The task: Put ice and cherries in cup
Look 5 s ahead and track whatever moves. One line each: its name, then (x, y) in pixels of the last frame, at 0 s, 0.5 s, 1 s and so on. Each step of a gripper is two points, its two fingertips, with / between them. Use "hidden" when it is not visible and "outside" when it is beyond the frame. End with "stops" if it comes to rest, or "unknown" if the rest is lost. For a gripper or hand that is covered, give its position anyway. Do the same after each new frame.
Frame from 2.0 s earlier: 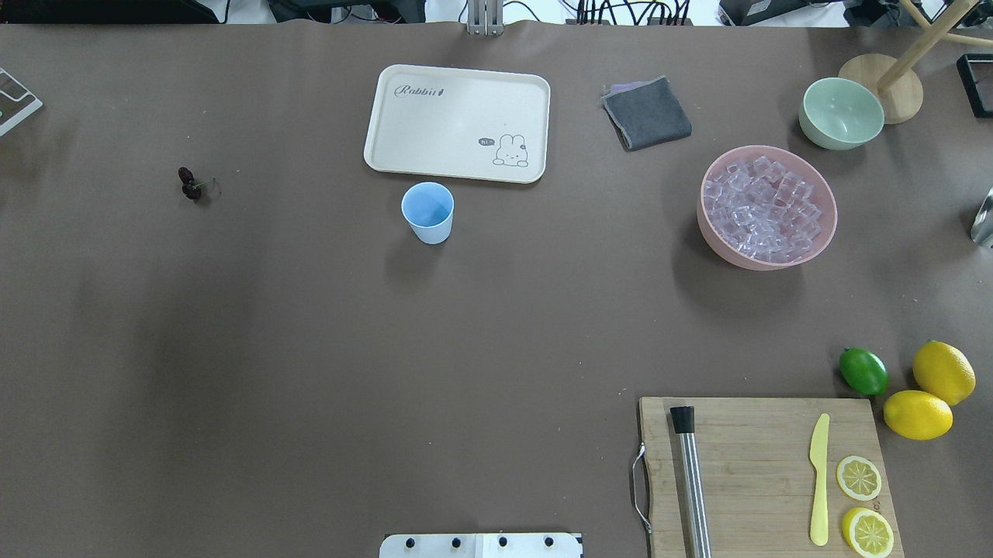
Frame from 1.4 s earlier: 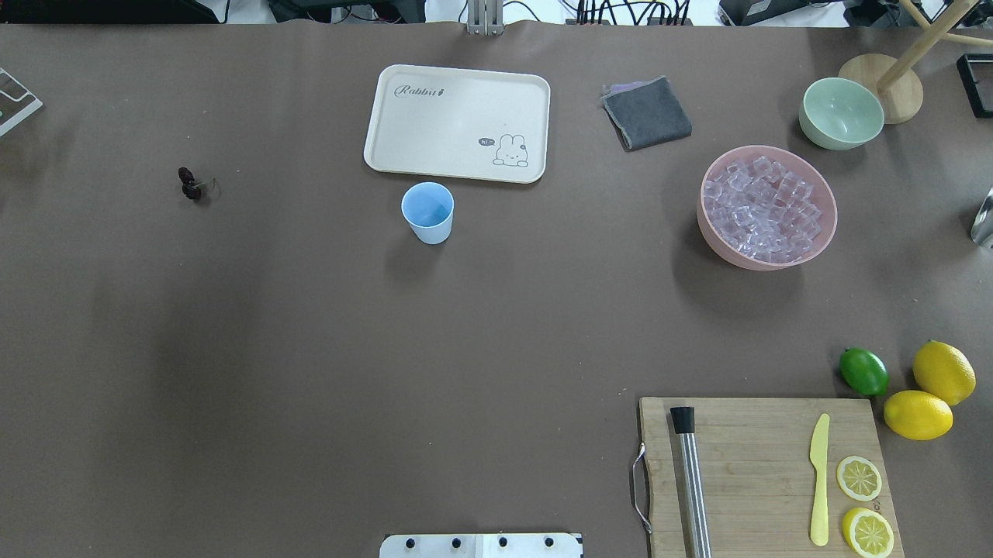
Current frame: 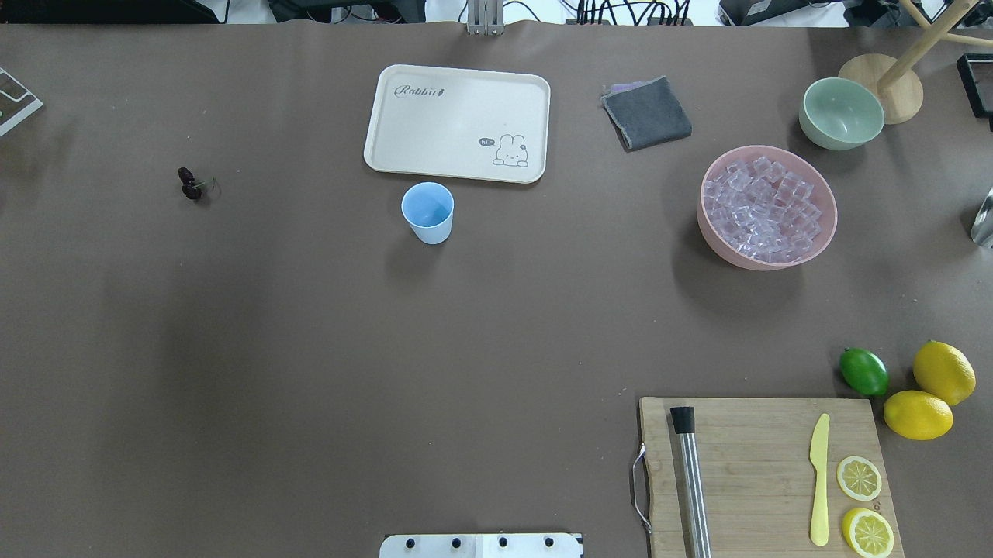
black robot gripper: outside (865, 134)/(899, 124) (778, 168)/(813, 157) (740, 194)/(774, 183) (729, 196)/(763, 185) (722, 195)/(756, 184) (725, 196)/(754, 186) (736, 196)/(750, 191) (737, 190)/(748, 186) (754, 182)/(763, 179) (750, 191)/(767, 185)

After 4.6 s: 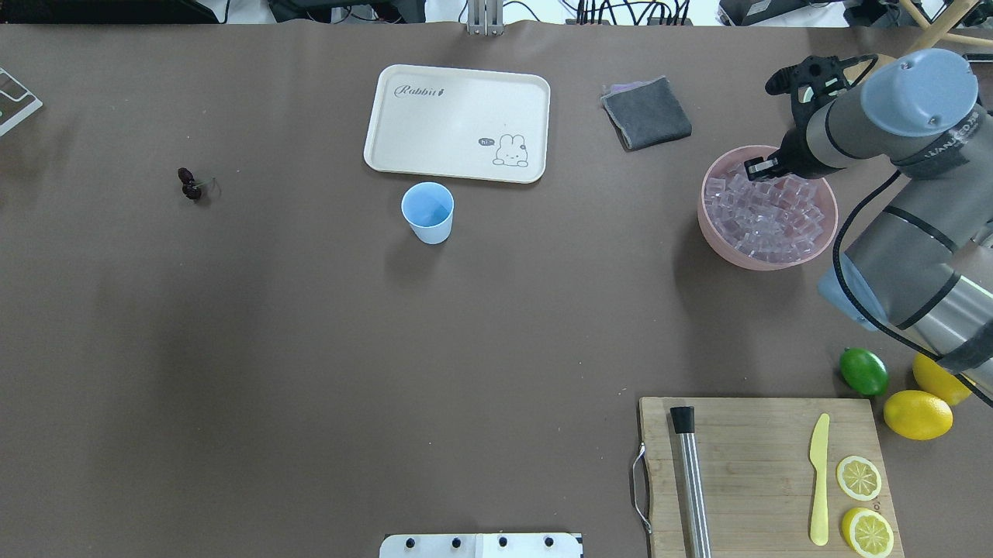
clear ice cube: (751, 226) (751, 226) (751, 226) (751, 226) (751, 226) (750, 227) (747, 229) (756, 220) (749, 175) (707, 122) (605, 121)
black robot gripper: (756, 181)/(765, 178) (750, 192)/(767, 186) (744, 203)/(769, 195) (738, 214)/(771, 203) (735, 223)/(770, 212) (737, 228)/(766, 220) (739, 231)/(754, 226) (748, 220)/(764, 215) (742, 175)/(758, 171) (700, 123)/(717, 118) (596, 122)/(615, 118)

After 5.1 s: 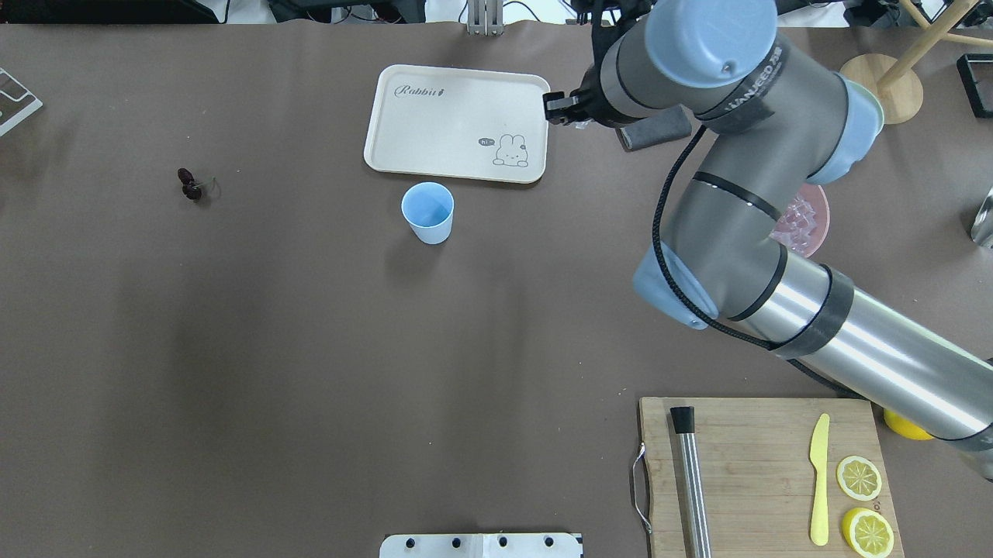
clear ice cube: (579, 122) (509, 155) hidden hidden hidden (431, 211) stops
black robot gripper: (569, 124)/(588, 119) (500, 155)/(517, 151) (453, 176)/(470, 171) (425, 196)/(441, 191) (420, 202)/(436, 197) (418, 206)/(439, 200) (427, 193)/(458, 184) (540, 165)/(577, 158) (665, 159)/(702, 154) (721, 182)/(757, 178) (726, 193)/(761, 188)

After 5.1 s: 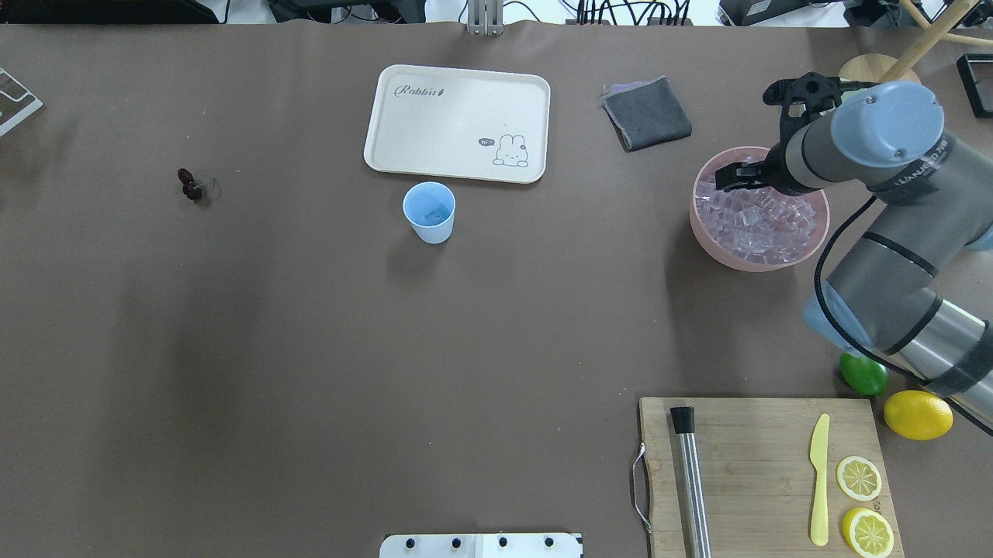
black robot gripper: (723, 192)/(757, 188) (720, 191)/(753, 188) (721, 205)/(754, 202) (723, 221)/(755, 218) (729, 225)/(752, 222) (737, 221)/(750, 220) (722, 182)/(734, 180) (634, 138)/(647, 136) (510, 150)/(522, 147) (443, 171)/(455, 168) (423, 196)/(435, 193)

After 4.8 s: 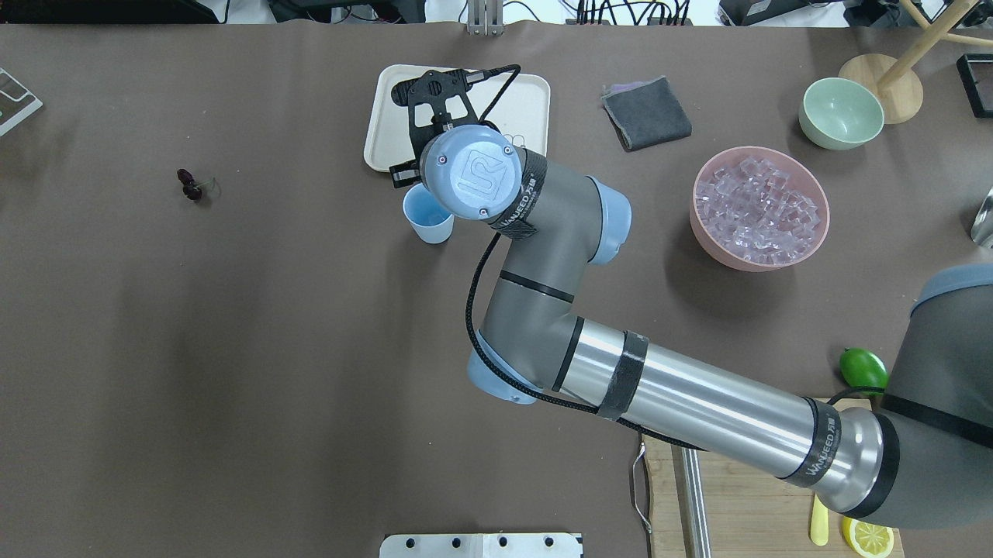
black robot gripper: (425, 189)/(438, 186) (418, 212)/(431, 209) (416, 214)/(434, 209) (477, 192)/(507, 186) (585, 166)/(622, 162) (669, 161)/(706, 160) (701, 179)/(736, 182) (728, 196)/(762, 202) (730, 212)/(763, 218) (730, 223)/(762, 229) (728, 227)/(759, 233)

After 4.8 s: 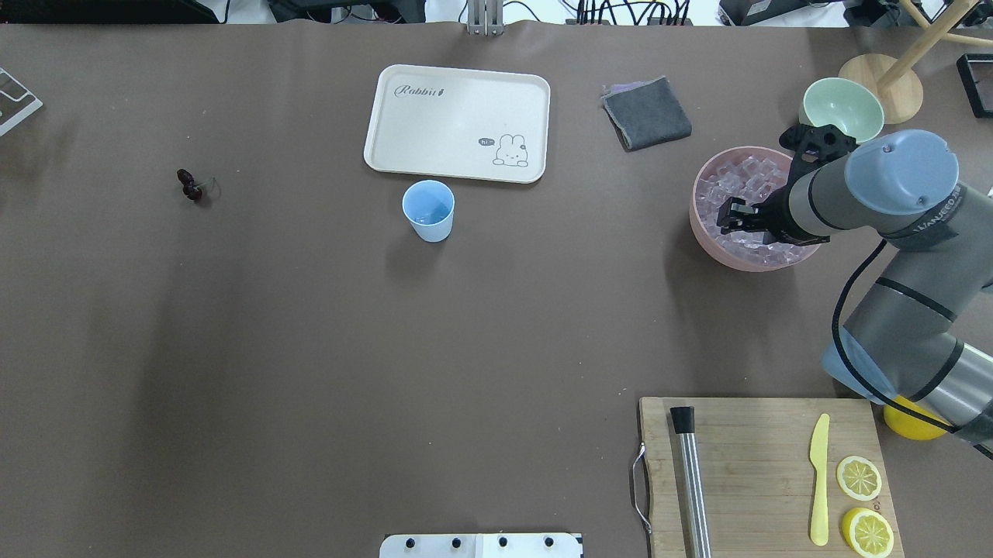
clear ice cube: (749, 237) (749, 237) (749, 237) (749, 237) (749, 237) (749, 237) (749, 235) (747, 199) (744, 152) (643, 121) (548, 126)
black robot gripper: (728, 228)/(759, 234) (728, 225)/(759, 231) (728, 222)/(759, 228) (728, 219)/(759, 225) (729, 222)/(761, 227) (731, 226)/(763, 231) (737, 226)/(761, 230) (736, 192)/(759, 195) (733, 145)/(756, 147) (632, 116)/(655, 118) (506, 135)/(530, 136)

